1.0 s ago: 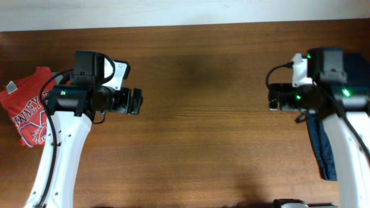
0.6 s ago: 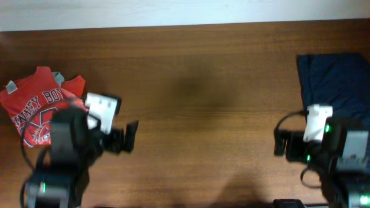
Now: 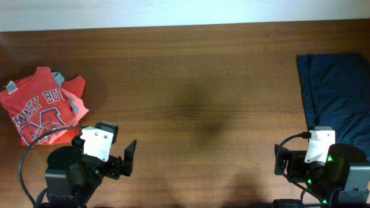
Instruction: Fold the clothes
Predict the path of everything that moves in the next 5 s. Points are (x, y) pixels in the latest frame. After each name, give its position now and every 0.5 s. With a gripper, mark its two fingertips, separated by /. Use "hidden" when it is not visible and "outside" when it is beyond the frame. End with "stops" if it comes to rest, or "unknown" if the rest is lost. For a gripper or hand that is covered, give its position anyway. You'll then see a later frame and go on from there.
robot's left gripper: (100, 131)/(133, 140) (100, 131)/(133, 140) (100, 131)/(133, 140) (100, 131)/(134, 141) (100, 131)/(134, 141) (100, 131)/(134, 141) (100, 131)/(134, 141) (98, 136)/(131, 143) (99, 127)/(132, 131) stops
robot's right gripper: (276, 145)/(311, 146) (277, 147)/(312, 147) (275, 152)/(310, 150) (259, 125)/(291, 119) (250, 130)/(279, 123) stops

